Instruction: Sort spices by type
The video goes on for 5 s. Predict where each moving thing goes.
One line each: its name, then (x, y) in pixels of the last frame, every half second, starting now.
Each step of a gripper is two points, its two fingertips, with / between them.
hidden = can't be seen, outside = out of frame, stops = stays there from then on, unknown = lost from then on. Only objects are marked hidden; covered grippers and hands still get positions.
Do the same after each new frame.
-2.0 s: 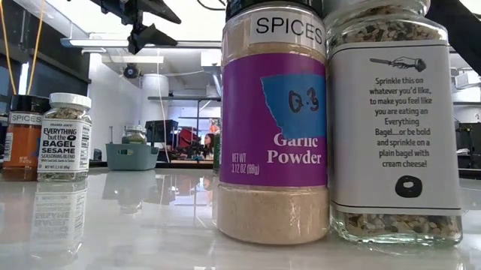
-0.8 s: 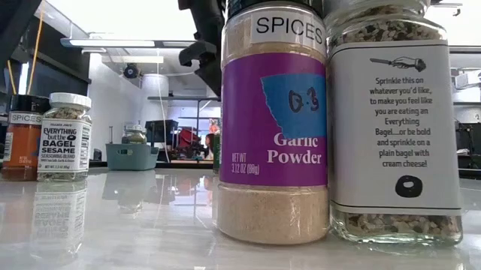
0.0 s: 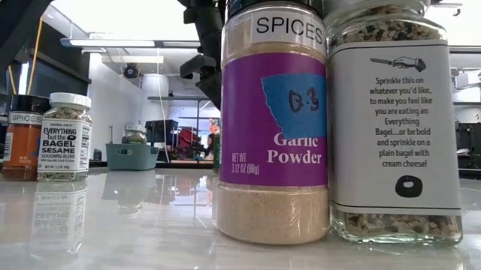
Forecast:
green herb jar: (223, 149) (223, 149) (223, 149) (223, 149) hidden (183, 83) (148, 106) (132, 120) (130, 130) (128, 140) (129, 142)
robot's left gripper: (242, 116)/(229, 117) (239, 129)/(226, 130) (235, 134)/(222, 133) (235, 143)/(221, 145) (231, 130)/(224, 130) (180, 83)/(183, 79) (142, 103)/(151, 100) (127, 116)/(139, 114) (123, 126)/(136, 126) stops
robot's right gripper: (306, 59)/(318, 68) (304, 58)/(316, 67) (304, 58)/(316, 67) (302, 57)/(314, 66) (299, 56)/(311, 66) (298, 56)/(309, 65) (295, 55)/(307, 65) (292, 53)/(304, 63) stops

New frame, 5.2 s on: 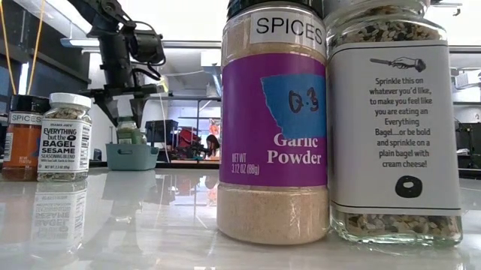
robot's left gripper: (120, 129)/(138, 128) (120, 129)/(138, 127) (115, 129)/(138, 128) (146, 104)/(166, 96) (147, 104)/(168, 98) (170, 117)/(181, 115) (164, 117)/(164, 117) (164, 135)/(164, 135) (157, 136)/(157, 136) (152, 144)/(152, 144) (141, 141)/(141, 141)
robot's right gripper: (291, 51)/(303, 63) (291, 51)/(303, 63) (291, 51)/(303, 63) (291, 51)/(302, 63) (290, 50)/(301, 62) (290, 50)/(301, 62) (286, 48)/(297, 60) (285, 46)/(296, 59) (285, 45)/(296, 59) (284, 44)/(296, 59) (281, 43)/(293, 58)

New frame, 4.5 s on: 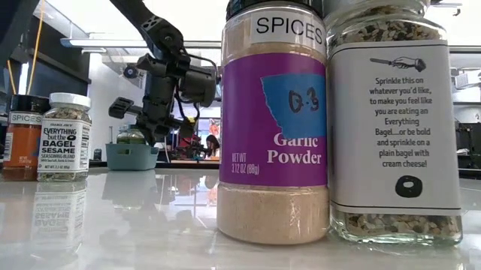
robot's left gripper: (152, 144)/(152, 144) (141, 141)/(141, 141) (139, 138)/(139, 138) (131, 134)/(131, 134) (134, 138)/(134, 138) (144, 143)/(144, 143) (133, 142)/(133, 142) (149, 143)/(149, 143) (168, 113)/(168, 113) (171, 40)/(171, 40) (153, 10)/(153, 5)
robot's right gripper: (284, 44)/(296, 59) (281, 43)/(293, 58) (280, 42)/(292, 57) (281, 42)/(292, 57) (279, 42)/(291, 57) (279, 41)/(292, 57) (278, 41)/(291, 57) (278, 41)/(291, 56) (272, 18)/(282, 35) (275, 23)/(284, 38) outside/(270, 15)

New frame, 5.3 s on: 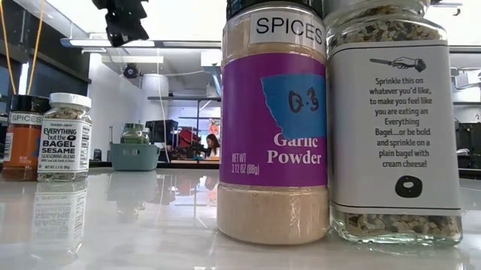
white-lidded bagel seasoning jar: (65, 138) (65, 138) (65, 138) (65, 138) (65, 138) (65, 138) (65, 138) (72, 137) (117, 134) (176, 140) hidden
robot's left gripper: (147, 38)/(146, 20) (146, 41)/(132, 12) (142, 12)/outside (88, 35)/(54, 10) (89, 52)/(61, 32) (88, 91)/(57, 82) (86, 109)/(55, 99) (86, 114)/(61, 108) (137, 100)/(124, 95) (206, 98)/(198, 94) (244, 111)/(237, 109)
robot's right gripper: outside outside outside outside/(277, 4) outside/(302, 35) outside/(278, 35) outside/(275, 36) outside/(274, 35) outside/(274, 23) outside/(292, 5) outside

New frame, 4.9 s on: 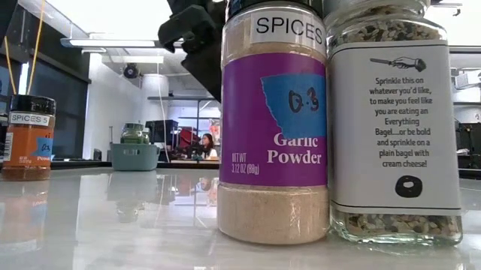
robot's left gripper: (241, 112)/(234, 110) (259, 89)/(253, 81) (208, 65)/(201, 51) (154, 36)/(157, 5) (153, 38)/(157, 8) (153, 38)/(157, 8) (154, 39)/(158, 10) (156, 41)/(162, 14) (156, 41)/(161, 14) (157, 41)/(162, 15) (157, 42)/(165, 17)
robot's right gripper: outside outside outside/(316, 2) (287, 68)/(265, 82) (304, 108)/(262, 108) (292, 123)/(253, 119) (268, 114)/(274, 125) (244, 148)/(282, 155) (241, 176)/(278, 179) (222, 140)/(240, 140) (192, 100)/(212, 110)

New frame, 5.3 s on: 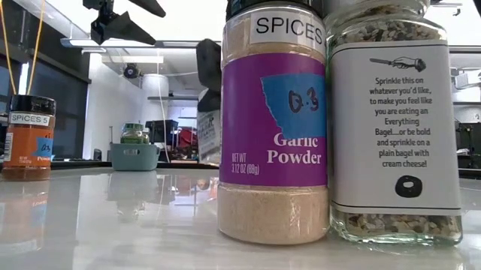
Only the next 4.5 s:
white-lidded bagel seasoning jar: (217, 128) (204, 138) (201, 141) (201, 141) (201, 141) (201, 141) (201, 141) (200, 141) stops
robot's left gripper: (157, 42)/(165, 17) (157, 42)/(165, 17) (158, 44)/(167, 20) (159, 48)/(169, 27) (158, 48)/(164, 25) stops
robot's right gripper: (201, 111)/(219, 117) (188, 122)/(208, 125) (193, 130)/(212, 133) (233, 86)/(237, 95) (213, 57)/(215, 68) (200, 51)/(219, 76) (198, 101)/(222, 118) (193, 97)/(211, 111) (190, 91)/(197, 100) (183, 96)/(189, 101)

